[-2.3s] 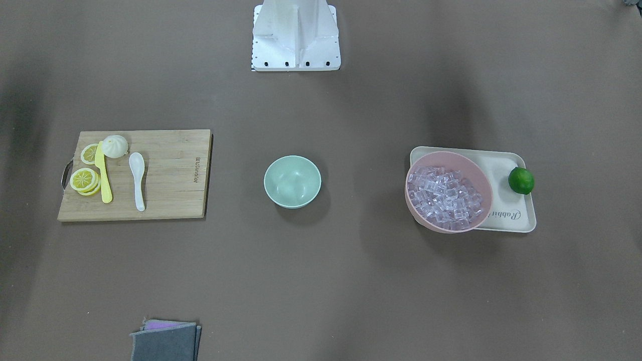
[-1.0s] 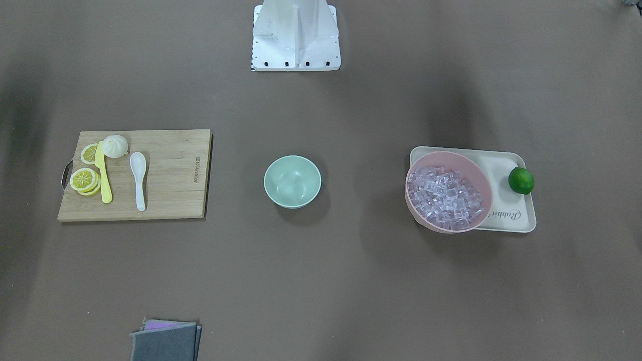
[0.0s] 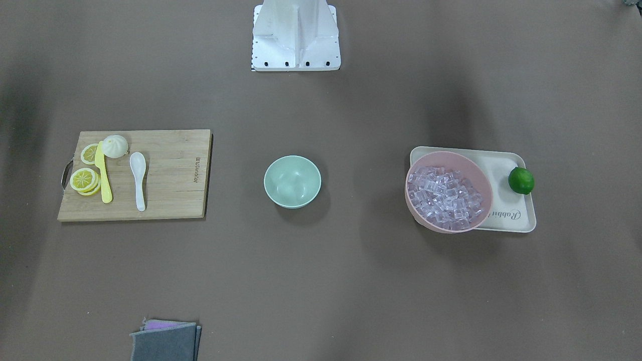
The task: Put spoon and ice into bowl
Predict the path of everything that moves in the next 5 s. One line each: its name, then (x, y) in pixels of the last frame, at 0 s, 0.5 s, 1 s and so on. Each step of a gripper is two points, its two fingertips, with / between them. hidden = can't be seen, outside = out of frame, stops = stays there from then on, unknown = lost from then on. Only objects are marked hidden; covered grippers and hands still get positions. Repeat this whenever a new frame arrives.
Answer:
robot's left gripper: outside outside outside outside (637, 175)/(596, 164) (597, 172)/(562, 167) (519, 184)/(480, 179) (477, 193)/(438, 188) (478, 205)/(440, 199) (474, 207)/(439, 201) (469, 206)/(437, 200)

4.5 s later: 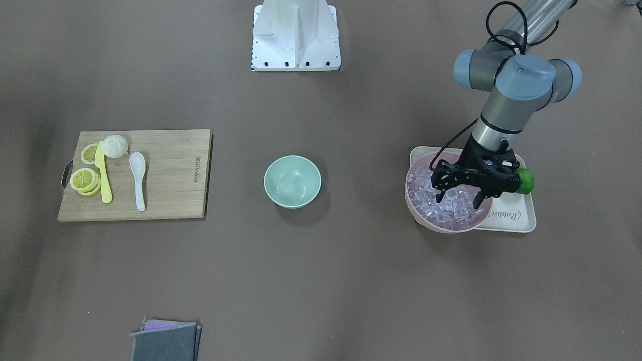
clear ice cube: (450, 205) (450, 205) (450, 205) (450, 205) (450, 205) (450, 200) (449, 196) (417, 189) (384, 183) (363, 180) (346, 178)
robot's left gripper: (473, 207)/(439, 201) (469, 206)/(437, 201) (469, 207)/(438, 202) (463, 207)/(439, 203) (454, 207)/(442, 205) (452, 205)/(440, 202) (454, 197)/(441, 194) (455, 192)/(442, 188) (398, 184)/(385, 181) (364, 178)/(352, 176) (354, 179)/(342, 177)
robot's right gripper: outside outside outside outside outside outside (10, 180)/outside (72, 186)/(33, 192) (134, 187)/(96, 193) (157, 183)/(123, 189) (158, 186)/(128, 190)

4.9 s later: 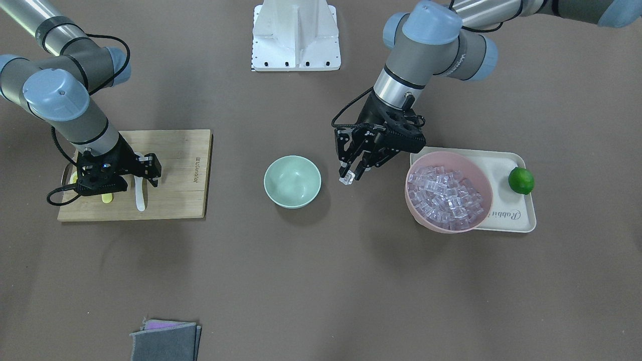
white spoon: (138, 179) (140, 181) (142, 182) (144, 183) (162, 180) (179, 177) (206, 173) (240, 167) (280, 177) (292, 184) (295, 191)
clear ice cube: (347, 178) (339, 175) (330, 171) (322, 168) (307, 177) (291, 186) (284, 190) stops
robot's left gripper: (355, 179)/(343, 177) (349, 179)/(337, 176) (347, 178)/(335, 176) (329, 171)/(317, 169) (308, 174)/(297, 172) (306, 175)/(288, 171) (340, 167)/(303, 157) (446, 185)/(401, 177) (516, 189)/(469, 183) (531, 190)/(483, 185) (558, 192)/(507, 187)
robot's right gripper: (158, 185)/(128, 190) (156, 192)/(134, 195) (148, 195)/(141, 196) (151, 198)/(144, 199) (169, 197)/(161, 198) (188, 194)/(180, 195) (210, 188)/(203, 189) (246, 184)/(239, 184) (289, 193)/(282, 194) (303, 207)/(296, 207) (302, 207)/(294, 208)

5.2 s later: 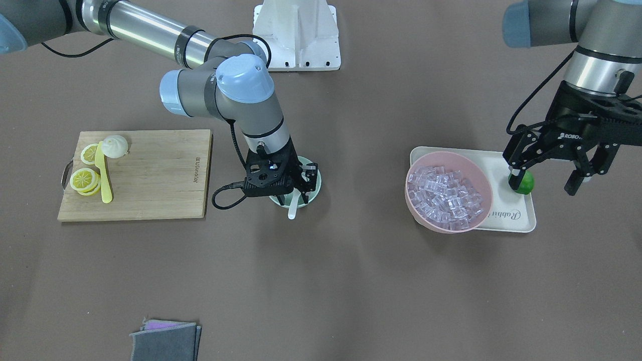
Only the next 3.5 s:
robot's left gripper: (566, 193)/(515, 188) (591, 191)/(540, 190) outside/(608, 171) outside outside outside outside outside
robot's right gripper: (306, 203)/(287, 205) (245, 194)/(202, 202) (109, 211)/(58, 220) outside outside outside outside outside

